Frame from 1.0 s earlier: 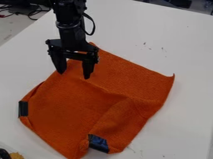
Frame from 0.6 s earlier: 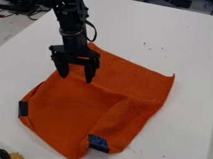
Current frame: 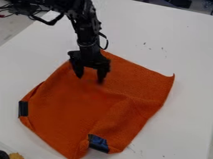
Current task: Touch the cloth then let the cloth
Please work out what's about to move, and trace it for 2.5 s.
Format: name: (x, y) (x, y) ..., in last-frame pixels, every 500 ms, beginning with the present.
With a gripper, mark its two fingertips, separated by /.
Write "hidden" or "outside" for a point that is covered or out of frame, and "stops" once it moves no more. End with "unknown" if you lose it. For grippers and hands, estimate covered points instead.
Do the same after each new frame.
orange cloth: (95, 101) (95, 101) (92, 97) (85, 94) (81, 92) (81, 92)
black robot gripper: (80, 78)/(100, 84) (81, 76)/(102, 80) (78, 70)/(97, 74) (65, 65)/(84, 69) (54, 59)/(74, 64) (49, 51)/(69, 56)

